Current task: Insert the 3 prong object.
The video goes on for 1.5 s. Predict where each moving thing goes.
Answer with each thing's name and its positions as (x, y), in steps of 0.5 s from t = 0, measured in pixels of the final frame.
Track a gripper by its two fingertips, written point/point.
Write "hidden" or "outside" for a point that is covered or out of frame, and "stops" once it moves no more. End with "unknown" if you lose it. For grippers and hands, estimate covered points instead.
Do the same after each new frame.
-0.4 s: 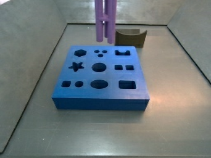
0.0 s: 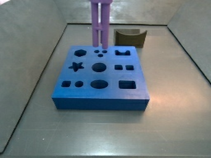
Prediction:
purple three-prong peg: (101, 17) (98, 19) (98, 22) (100, 26)
robot gripper: outside (83, 1)/(109, 4) (84, 5)/(106, 10) (89, 10)/(105, 17)

